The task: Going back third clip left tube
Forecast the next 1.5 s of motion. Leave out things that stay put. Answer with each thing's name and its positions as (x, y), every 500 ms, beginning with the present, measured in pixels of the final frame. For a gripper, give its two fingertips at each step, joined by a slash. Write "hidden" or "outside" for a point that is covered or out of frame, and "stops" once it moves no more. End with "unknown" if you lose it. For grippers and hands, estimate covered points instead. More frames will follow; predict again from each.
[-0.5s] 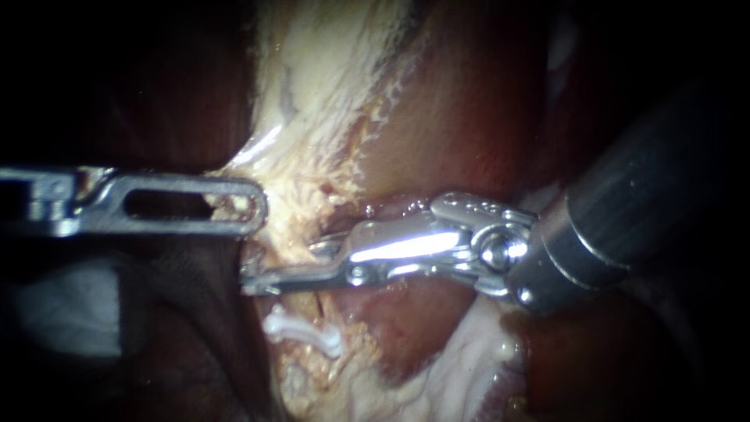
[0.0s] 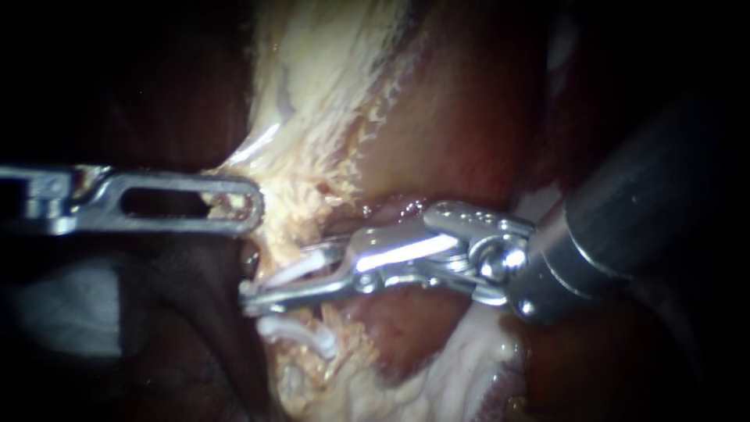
white polymer surgical clip: (284, 278) (278, 274) (274, 269) (272, 266)
right gripper: (257, 271)/(245, 306) (291, 254)/(283, 323) (373, 228)/(373, 317) (464, 203)/(473, 300)

